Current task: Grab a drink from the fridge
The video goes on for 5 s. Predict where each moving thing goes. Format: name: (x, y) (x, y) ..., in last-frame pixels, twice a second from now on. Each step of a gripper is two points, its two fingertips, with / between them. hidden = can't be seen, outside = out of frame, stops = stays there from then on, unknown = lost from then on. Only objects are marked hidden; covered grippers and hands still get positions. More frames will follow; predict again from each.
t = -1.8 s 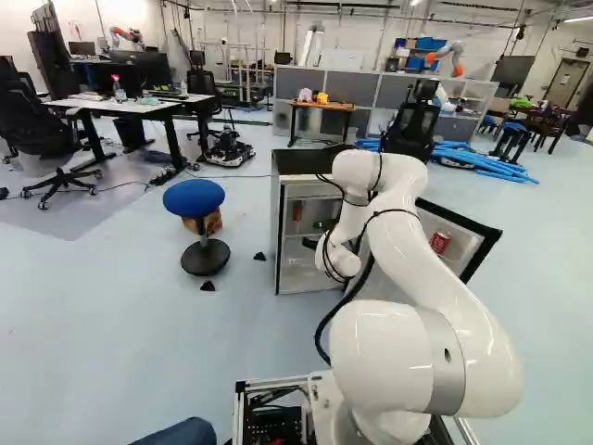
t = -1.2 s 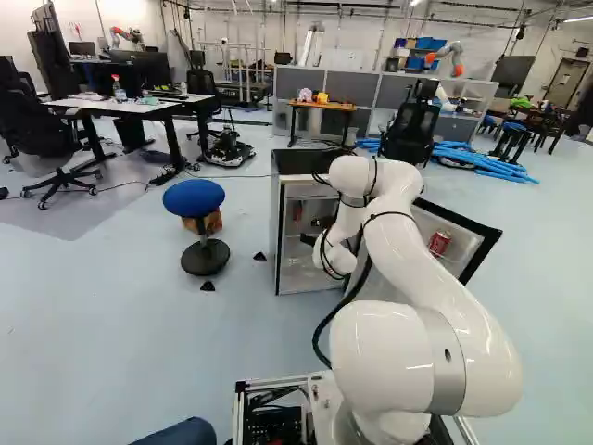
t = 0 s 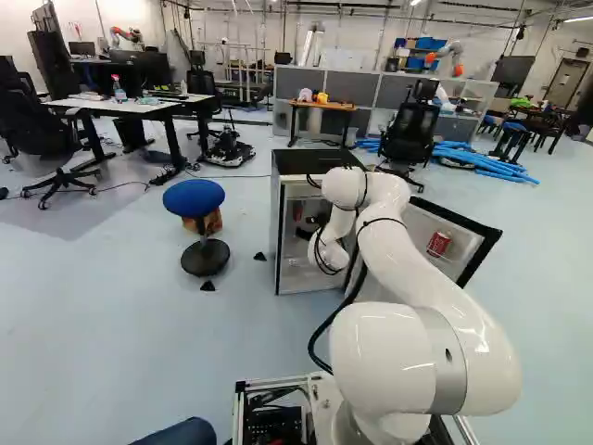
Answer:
robot's right gripper: (298, 225)/(321, 223) (297, 225)/(320, 222) (297, 227)/(319, 224) (296, 225)/(319, 221) (295, 222)/(318, 219) (294, 219)/(316, 215) (291, 218)/(313, 213) (290, 217)/(312, 213) (292, 216)/(310, 213) (294, 215)/(307, 213) (296, 213)/(304, 212)

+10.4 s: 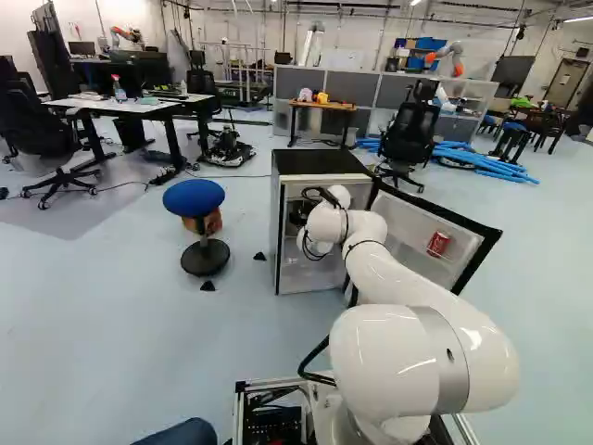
robot's right gripper: (290, 211)/(307, 207) (291, 210)/(306, 207) (290, 210)/(305, 206) (289, 209)/(304, 206) (292, 208)/(300, 206) (292, 210)/(300, 208) (293, 213)/(301, 212) (294, 218)/(302, 217) (295, 224)/(303, 222) (297, 225)/(306, 224) (299, 226)/(308, 224)

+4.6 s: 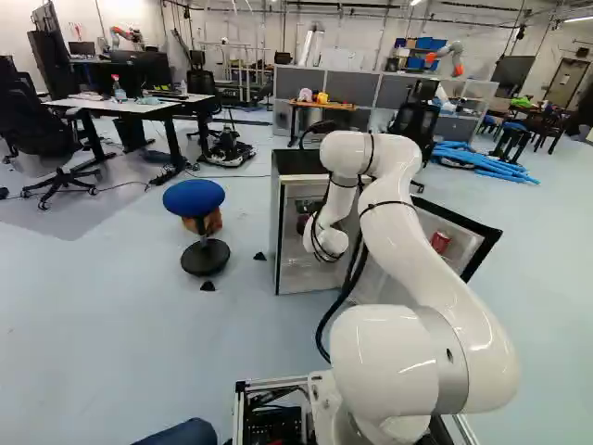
red soda can: (304, 223) (306, 225) (309, 226) (311, 226) (315, 224) (317, 218) (319, 211) (322, 205) (325, 198) (328, 190) (330, 180)
robot's right gripper: (297, 225)/(306, 224) (299, 226)/(309, 224) (302, 226)/(312, 225) (304, 227)/(315, 226) (308, 227)/(319, 225) (309, 220)/(320, 219) (310, 213)/(322, 212) (312, 208)/(324, 207) (316, 200)/(328, 199) (319, 191)/(332, 190) (323, 181)/(335, 181)

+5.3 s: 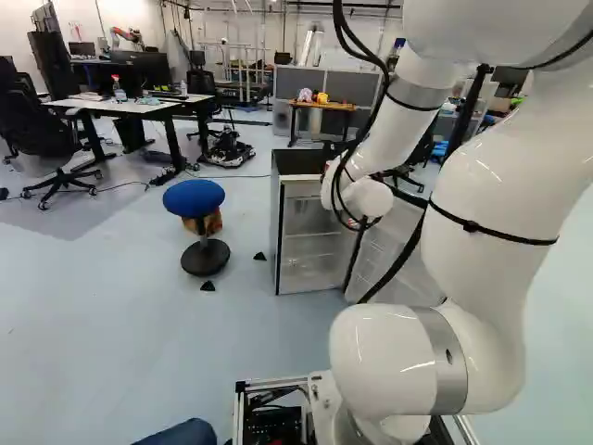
robot's right gripper: (324, 175)/(336, 175) (325, 165)/(337, 165) (325, 157)/(336, 158) (323, 158)/(334, 159) (318, 155)/(329, 156) (312, 154)/(323, 154) (307, 157)/(317, 157) (305, 157)/(315, 157) (299, 157)/(323, 159) (299, 161)/(328, 163) (305, 162)/(336, 164)

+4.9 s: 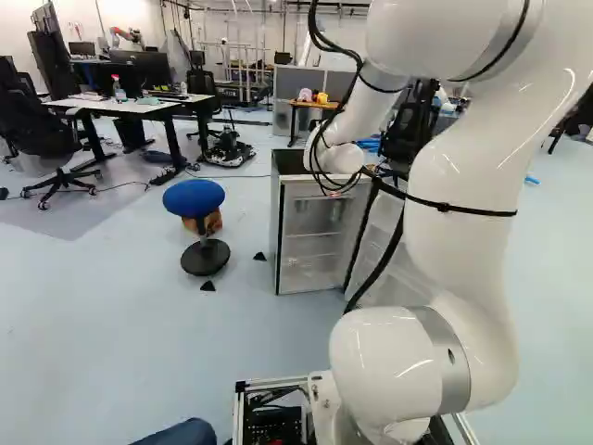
robot's right gripper: (304, 161)/(335, 163) (310, 170)/(343, 170) (321, 179)/(356, 178) (337, 182)/(375, 183) (354, 181)/(393, 183) (368, 183)/(410, 188) (381, 188)/(423, 197) (392, 195)/(435, 207) (403, 195)/(446, 208) (413, 192)/(455, 205) (422, 189)/(463, 201)

